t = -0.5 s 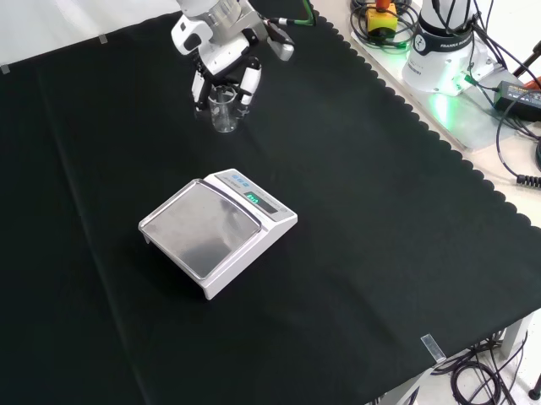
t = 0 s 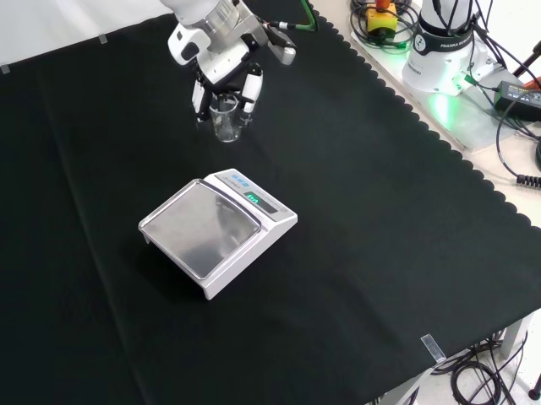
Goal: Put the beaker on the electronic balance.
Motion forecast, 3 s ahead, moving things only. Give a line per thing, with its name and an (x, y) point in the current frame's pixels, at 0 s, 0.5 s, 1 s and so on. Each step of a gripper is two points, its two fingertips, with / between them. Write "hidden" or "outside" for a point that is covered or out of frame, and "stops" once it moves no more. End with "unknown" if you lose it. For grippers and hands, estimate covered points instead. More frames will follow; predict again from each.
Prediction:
clear glass beaker: (225, 118) (208, 134) (196, 152) (199, 178) (202, 203) (203, 219) (202, 220)
robot gripper: (205, 124)/(245, 120) (186, 141)/(230, 135) (173, 160)/(218, 153) (179, 189)/(221, 178) (185, 218)/(224, 203) (183, 230)/(229, 213) (171, 216)/(236, 200)

